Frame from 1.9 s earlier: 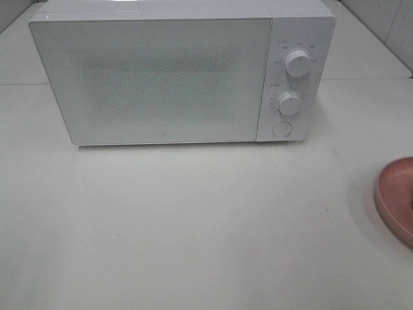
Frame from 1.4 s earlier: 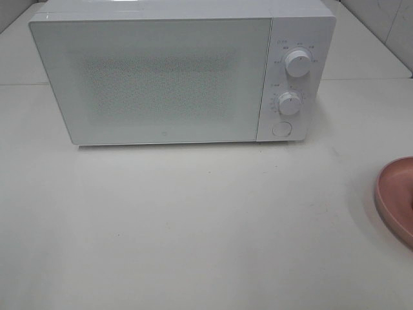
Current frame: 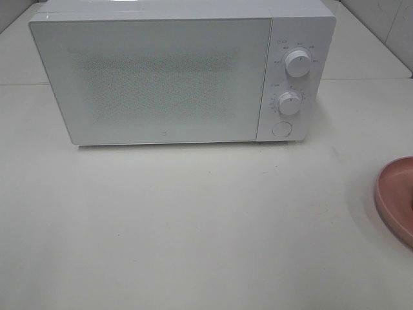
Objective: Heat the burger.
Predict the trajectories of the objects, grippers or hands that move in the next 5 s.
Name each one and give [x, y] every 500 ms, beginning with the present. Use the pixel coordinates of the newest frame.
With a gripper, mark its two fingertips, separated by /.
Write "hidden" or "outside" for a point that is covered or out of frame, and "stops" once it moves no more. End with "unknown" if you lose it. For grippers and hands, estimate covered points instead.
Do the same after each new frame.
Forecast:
black robot gripper: outside outside outside [400, 77]/[404, 65] [363, 87]/[369, 74] [316, 104]/[322, 87] [284, 134]/[293, 116] [308, 136]/[311, 125] [319, 140]/[317, 132] [310, 141]/[308, 134] [305, 140]/[304, 134]

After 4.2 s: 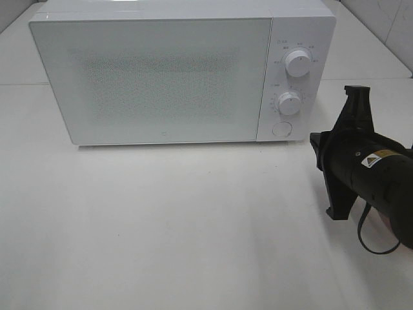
white microwave door: [159, 81] [159, 81] [159, 81] [159, 81] [159, 81] [159, 81] [159, 81] [159, 81] [151, 102] [130, 130] [115, 141]
black robot gripper: [312, 141]/[311, 134] [308, 140]/[307, 134] [302, 138]/[301, 133] [290, 133]/[289, 128] [285, 133]/[284, 128] [284, 134]/[284, 129] [282, 132]/[281, 127] [279, 130]/[278, 126] stops

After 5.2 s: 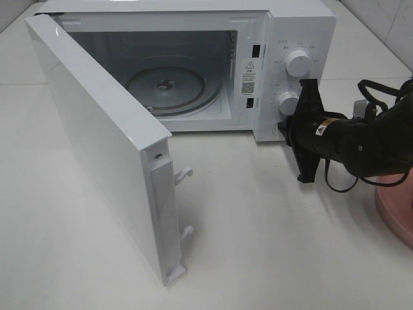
pink plate: [400, 200] [400, 200] [400, 200] [400, 200] [400, 200] [400, 200] [400, 200] [400, 200] [399, 212] [400, 212] [403, 212]
black robot gripper: [279, 129]/[279, 123] [286, 144]/[284, 139] [310, 152]/[307, 148] [350, 185]/[339, 183] [374, 208]/[343, 215] [379, 210]/[347, 220] [388, 213]/[348, 226] [401, 220]/[347, 232] [386, 218]/[370, 224] [388, 217]/[373, 224] [393, 222]/[381, 229]

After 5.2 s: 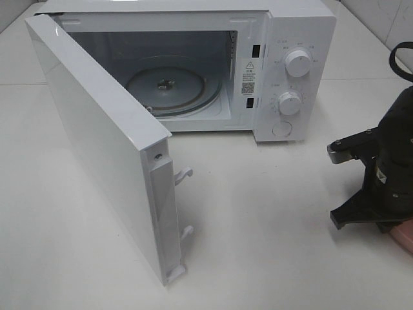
pink plate: [404, 212] hidden hidden hidden hidden [387, 158] [378, 162] [367, 164] [343, 157] [299, 159] [286, 164]
burger with lettuce: hidden hidden hidden hidden hidden hidden hidden [381, 140] [350, 131] [294, 129] [278, 134]
black robot gripper: [395, 223]/[383, 231] [404, 220]/[395, 227] [412, 207]/[408, 213] [412, 196]/[412, 202] [408, 191]/[407, 199] [384, 195]/[379, 204] [380, 199]/[376, 209] [378, 200]/[375, 211] [367, 192]/[365, 203] [340, 189]/[338, 200] [333, 190]/[331, 201]

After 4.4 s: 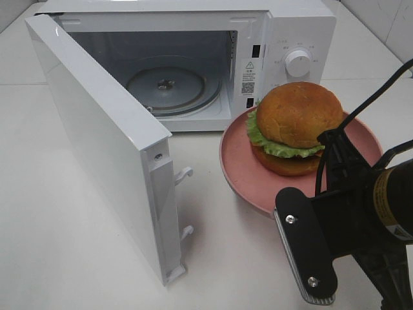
pink plate: [301, 158] [287, 163] [274, 168] [257, 163] [235, 143] [214, 134] [192, 125] [184, 118] [175, 111] [171, 103] [171, 94]
burger with lettuce: [296, 129] [280, 133] [265, 137] [248, 133] [227, 114] [206, 106] [184, 98] [175, 94] [166, 90] [164, 83] [167, 73]
black robot gripper: [341, 189]/[339, 200] [334, 190]/[332, 201] [328, 191]/[326, 202] [313, 182]/[311, 192] [285, 156]/[283, 167] [259, 145]/[257, 154] [233, 133]/[232, 142] [220, 125]/[219, 134] [208, 117]/[207, 125] [199, 109]/[198, 118] [193, 102]/[192, 111]

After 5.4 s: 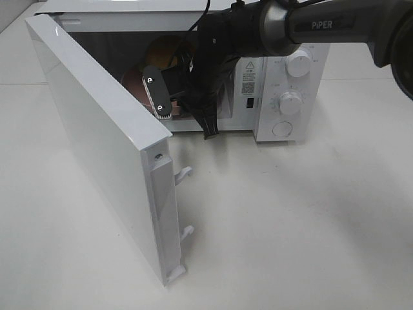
black robot gripper: [188, 97]/[187, 106] [187, 96]/[186, 105] [198, 97]/[195, 125] [221, 121]/[216, 149] [245, 120]/[237, 140] [309, 131]/[299, 150] [363, 139]/[350, 160] outside outside outside outside

